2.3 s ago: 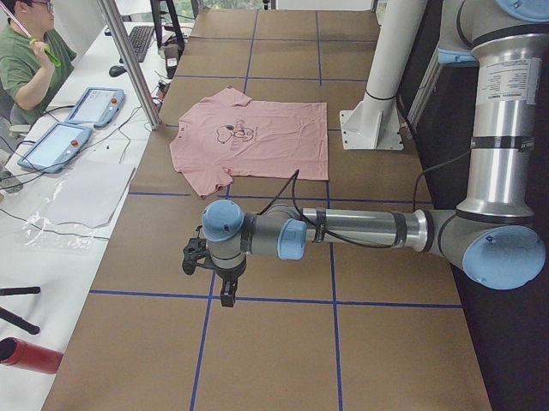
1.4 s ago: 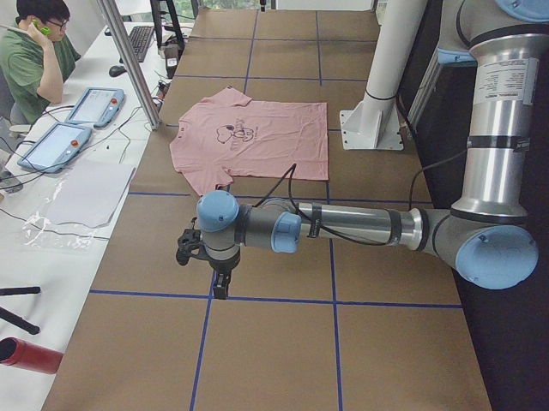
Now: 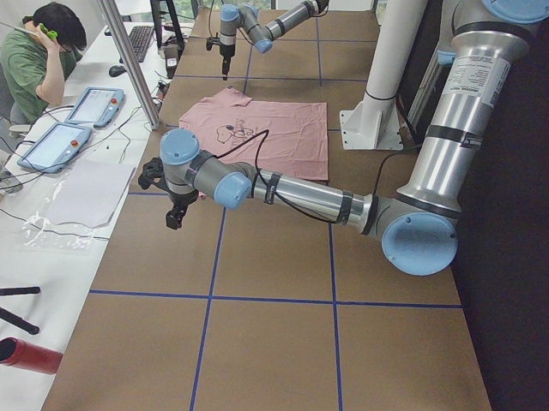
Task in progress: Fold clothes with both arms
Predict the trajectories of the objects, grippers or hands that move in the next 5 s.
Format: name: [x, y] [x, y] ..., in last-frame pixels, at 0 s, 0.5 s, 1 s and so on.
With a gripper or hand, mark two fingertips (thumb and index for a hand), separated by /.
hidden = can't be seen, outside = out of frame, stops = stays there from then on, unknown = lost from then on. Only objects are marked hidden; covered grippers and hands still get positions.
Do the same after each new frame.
robot's left gripper: [178, 225]/[192, 201] [178, 225]/[192, 200] [179, 225]/[193, 201] [179, 225]/[193, 201] [179, 225]/[193, 201] [180, 226]/[193, 202] [181, 229]/[194, 204] [180, 227]/[193, 202] [183, 215]/[195, 191] [196, 190]/[201, 171] [198, 197]/[200, 180]
robot's right gripper: [226, 85]/[228, 76] [229, 91]/[231, 81] [227, 93]/[229, 84] [226, 93]/[228, 85] [227, 90]/[227, 90] [225, 90]/[225, 90] [218, 99]/[218, 98] [214, 111]/[214, 110] [216, 113]/[216, 107] [229, 102]/[231, 92] [233, 88]/[237, 79]

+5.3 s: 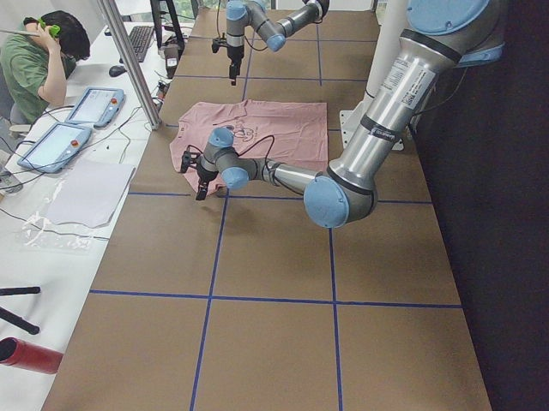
green-handled reacher stick: [26, 33] [26, 33] [27, 33] [27, 30] [28, 27] [30, 25] [31, 22] stops
robot's left gripper: [198, 200]/[201, 184] [199, 202]/[202, 188] [200, 198]/[201, 194] [201, 191]/[201, 191] [206, 163]/[206, 163] [209, 135]/[209, 135] [212, 136]/[212, 134] [219, 136]/[218, 121] [239, 145]/[238, 127] [256, 161]/[258, 142] [258, 163]/[260, 145]
robot's right gripper: [233, 86]/[237, 77] [233, 85]/[236, 76] [233, 85]/[236, 76] [233, 85]/[236, 76] [233, 85]/[237, 76] [234, 85]/[238, 76] [234, 85]/[238, 76] [239, 88]/[242, 79] [267, 92]/[270, 84] [306, 100]/[309, 91] [321, 106]/[323, 96]

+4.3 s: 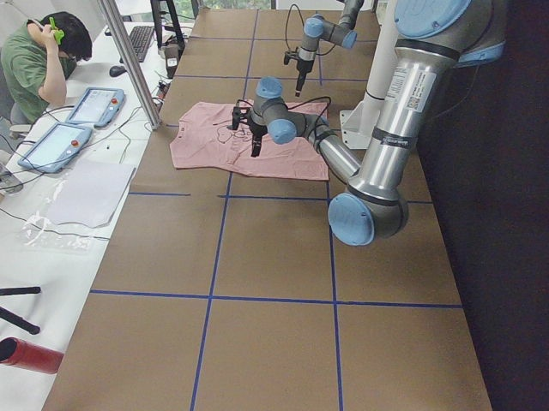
robot's left gripper: [252, 156]/[254, 138] [258, 163]/[260, 145] [258, 163]/[260, 145] [258, 164]/[260, 145] [259, 163]/[260, 145] [259, 163]/[260, 145] [259, 162]/[260, 144] [259, 161]/[260, 143] [272, 167]/[269, 149] [315, 174]/[307, 158] [327, 178]/[317, 163]
robot's right gripper: [295, 97]/[297, 88] [318, 104]/[320, 95] [325, 107]/[327, 98] [325, 107]/[327, 100] [323, 107]/[324, 101] [324, 108]/[325, 102] [324, 107]/[325, 104] [323, 106]/[323, 105] [320, 103]/[320, 103] [318, 101]/[318, 100] [317, 100]/[317, 100]

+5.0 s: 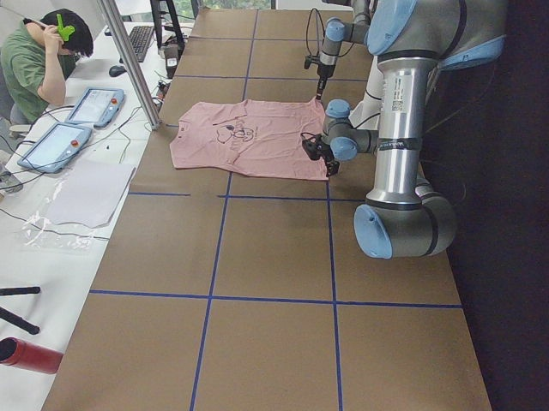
pink T-shirt: [251, 139] [251, 139] [251, 139] [252, 139] [254, 137] [257, 136] [264, 134] [278, 131] [277, 132] [269, 134] [259, 136]
robot's left gripper: [327, 179]/[317, 164] [326, 184]/[316, 170] [326, 185]/[316, 171] [323, 183]/[318, 176] [321, 179]/[321, 179] [323, 168]/[323, 168] [335, 152]/[335, 152] [348, 138]/[348, 138] [326, 133]/[326, 133] [282, 139]/[282, 139] [244, 151]/[244, 151]
robot's right gripper: [317, 100]/[317, 100] [317, 100]/[317, 100] [316, 100]/[316, 100] [316, 100]/[316, 100] [316, 100]/[316, 99] [315, 94]/[315, 94] [328, 81]/[328, 81] [343, 66]/[343, 66] [319, 70]/[319, 69] [276, 73]/[276, 72] [245, 86]/[245, 85]

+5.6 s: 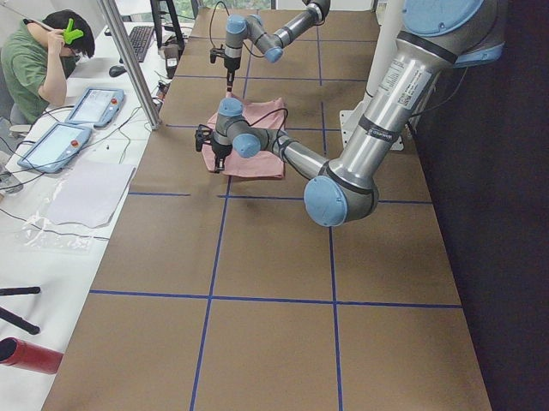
pink T-shirt: [245, 140] [244, 139] [244, 139] [244, 140] [244, 140] [244, 140] [244, 140] [244, 140] [244, 140] [250, 135] [257, 128]
green-handled reacher stick: [42, 25] [49, 31] [51, 34] stops
person's hand: [62, 36]/[63, 31] [62, 40]/[66, 41] [62, 42]/[67, 46] stops
robot's left gripper: [217, 173]/[217, 172] [214, 173]/[214, 173] [212, 170]/[212, 170] [211, 168]/[211, 167] [211, 170]/[211, 160] [213, 162]/[214, 145] [219, 157]/[218, 139] [222, 155]/[221, 137] stops
robot's right gripper: [229, 92]/[229, 91] [221, 92]/[221, 92] [219, 94]/[219, 94] [221, 96]/[221, 96] [224, 98]/[225, 92] [250, 95]/[254, 87] [268, 104]/[272, 95] [273, 108]/[277, 98] [275, 107]/[277, 102] [276, 103]/[276, 103] [291, 93]/[291, 92]

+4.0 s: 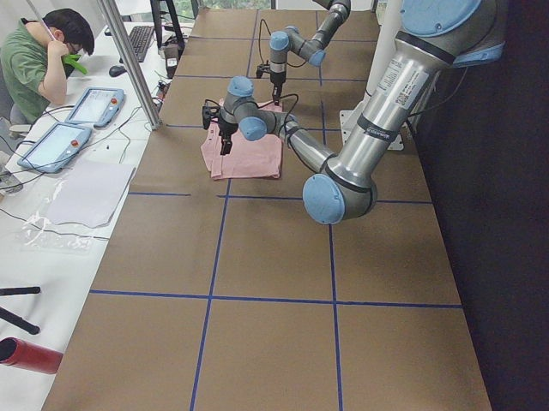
pink T-shirt: [244, 140] [251, 134] [258, 128] [269, 122] [283, 117] [291, 114] [291, 114] [291, 114] [291, 114] [289, 114] [285, 116]
robot's left gripper: [222, 155]/[221, 137] [222, 155]/[221, 137] [223, 152]/[222, 135] [226, 148]/[226, 130] [241, 146]/[240, 128] [289, 146]/[281, 131] [310, 151]/[299, 139] [306, 154]/[296, 143] [305, 155]/[297, 145] [301, 150]/[300, 150] [276, 148]/[276, 147]
robot's right gripper: [275, 107]/[277, 103] [277, 103]/[277, 103] [293, 92]/[293, 92] [329, 88]/[329, 88] [338, 90]/[339, 84] [314, 88]/[317, 79] [303, 83]/[304, 76] stops

